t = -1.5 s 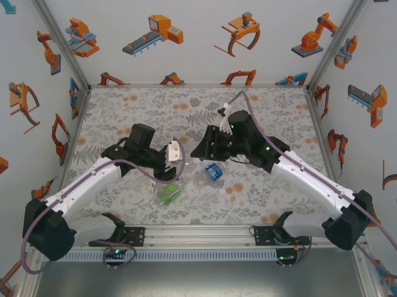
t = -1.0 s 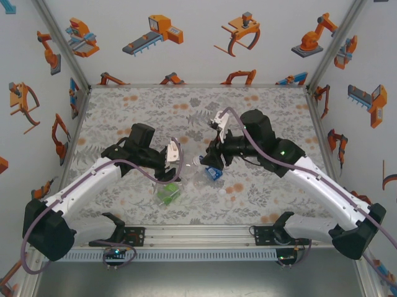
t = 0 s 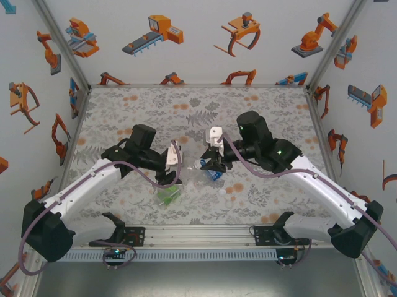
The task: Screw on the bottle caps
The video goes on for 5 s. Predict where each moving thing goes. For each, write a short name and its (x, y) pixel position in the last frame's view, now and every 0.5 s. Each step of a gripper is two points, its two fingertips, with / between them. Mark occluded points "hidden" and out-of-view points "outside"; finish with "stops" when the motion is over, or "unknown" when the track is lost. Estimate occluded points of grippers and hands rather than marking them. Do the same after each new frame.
robot's left gripper: (188, 164)/(187, 178) (186, 163)/(185, 176) (184, 159)/(184, 173) (185, 157)/(185, 171) (187, 160)/(187, 174) (188, 162)/(187, 176) (186, 162)/(186, 176) (183, 162)/(184, 175) (189, 158)/(188, 171) (191, 163)/(190, 177) (190, 162)/(189, 177)
robot's right gripper: (197, 164)/(196, 155) (194, 154)/(197, 148) (200, 145)/(205, 148) (198, 145)/(206, 141) (199, 163)/(200, 148) (197, 163)/(196, 152) (196, 153)/(199, 148) (200, 147)/(204, 150) (205, 143)/(216, 140) (203, 163)/(206, 148) (201, 167)/(202, 155)

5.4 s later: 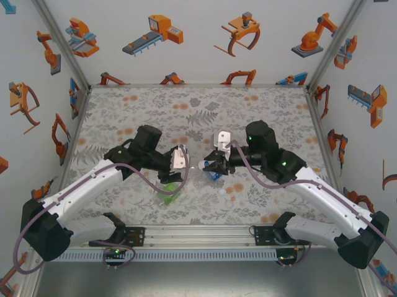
clear unlabeled bottle: (185, 167) (185, 166) (185, 165) (185, 166) (184, 167) (184, 167) (183, 166) (183, 166) (204, 154) (227, 131) (236, 116)
white and blue cap: (203, 165) (202, 163) (202, 162) (202, 162) (202, 163) (201, 163) (200, 162) (200, 160) (217, 145) hidden hidden
robot's left gripper: (190, 163)/(189, 177) (188, 161)/(187, 175) (187, 161)/(187, 174) (188, 160)/(187, 174) (190, 163)/(188, 177) (189, 163)/(188, 177) (188, 163)/(187, 177) (186, 161)/(186, 175) (182, 143)/(187, 166) (166, 134)/(182, 148) (166, 141)/(184, 146)
robot's right gripper: (200, 164)/(201, 156) (204, 149)/(208, 150) (204, 146)/(210, 151) (201, 147)/(208, 140) (200, 166)/(201, 151) (199, 163)/(199, 158) (197, 154)/(200, 149) (202, 147)/(207, 149) (218, 133)/(223, 135) (236, 110)/(242, 111) (235, 94)/(241, 93)

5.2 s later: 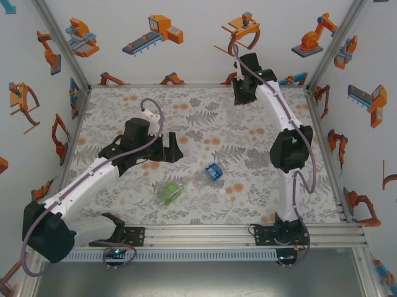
blue-label bottle: (209, 174) (209, 174) (209, 174) (209, 174) (209, 174) (209, 174) (209, 174) (207, 173) (204, 165) (188, 151) (162, 144)
robot's left gripper: (163, 142)/(181, 144) (158, 143)/(177, 144) (171, 140)/(191, 145) (192, 146)/(210, 154) (203, 159)/(219, 169) (204, 170)/(219, 180) (205, 171)/(217, 179) (205, 171)/(214, 177) (202, 160)/(210, 169) (183, 142)/(192, 151) (156, 139)/(166, 146)
robot's right gripper: (236, 94)/(241, 94) (234, 97)/(245, 95) (241, 100)/(253, 99) (249, 132)/(262, 131) (252, 141)/(264, 141) (252, 147)/(264, 147) (251, 147)/(263, 148) (250, 147)/(262, 148) (248, 146)/(257, 146) (231, 160)/(240, 160) (216, 176)/(228, 174)

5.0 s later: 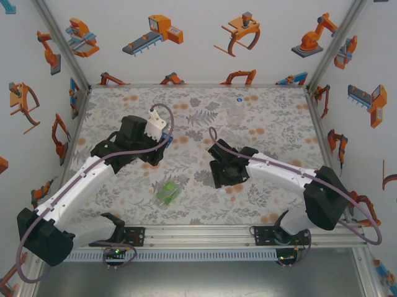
white and blue cap: (222, 192) (222, 192) (221, 186) (221, 178) (220, 174) stops
robot's right gripper: (216, 176)/(228, 174) (215, 183)/(225, 182) (215, 183)/(222, 182) (215, 172)/(222, 171) (216, 164)/(223, 163) (215, 163)/(224, 162) (215, 163)/(223, 162) (214, 164)/(222, 163) (216, 165)/(225, 164) stops

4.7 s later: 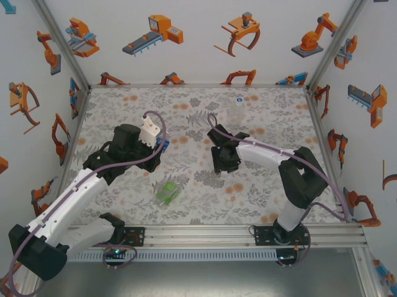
blue-label bottle: (158, 148) (158, 148) (158, 148) (158, 148) (158, 148) (158, 148) (158, 148) (158, 148) (163, 149) (167, 150) (173, 151)
robot's left gripper: (152, 144)/(163, 151) (152, 144)/(163, 151) (152, 144)/(163, 151) (152, 144)/(163, 151) (152, 145)/(163, 152) (153, 145)/(163, 152) (153, 145)/(163, 152) (153, 145)/(163, 152) (153, 145)/(163, 152) (153, 145)/(164, 152) (173, 145)/(180, 155)
robot's right gripper: (217, 163)/(226, 162) (217, 164)/(226, 163) (218, 167)/(225, 167) (210, 164)/(213, 165) (218, 166)/(224, 168) (217, 164)/(225, 163) (208, 164)/(216, 161) (207, 166)/(214, 164) (208, 168)/(215, 165) (209, 168)/(215, 166) (210, 157)/(216, 155)

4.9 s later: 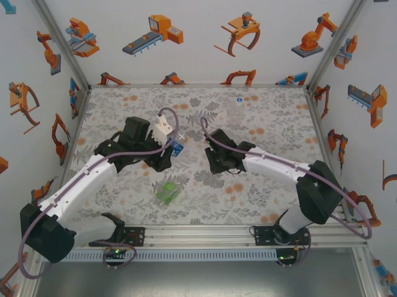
blue-label bottle: (171, 150) (182, 151) (192, 152) (193, 160) (192, 163) (191, 165) (191, 167) (190, 168) (187, 165) (185, 160) (186, 157)
white and blue cap: hidden hidden (227, 155) (223, 161) (217, 163) (213, 164) (211, 166) (209, 167) (206, 163) (203, 157) (204, 151)
robot's left gripper: (167, 147)/(175, 155) (190, 143)/(192, 156) (194, 147)/(195, 160) (195, 154)/(194, 168) (196, 157)/(193, 172) (196, 158)/(193, 173) (194, 162)/(191, 176) (193, 164)/(190, 177) (190, 160)/(188, 173) (187, 155)/(187, 168) (189, 151)/(189, 164)
robot's right gripper: (209, 160)/(215, 158) (219, 151)/(226, 148) (223, 147)/(230, 142) (217, 160)/(220, 152) (211, 163)/(213, 154) (208, 164)/(210, 155) (206, 169)/(207, 160) (205, 171)/(204, 162) (203, 159)/(207, 153) (207, 146)/(211, 149) (206, 146)/(213, 152)

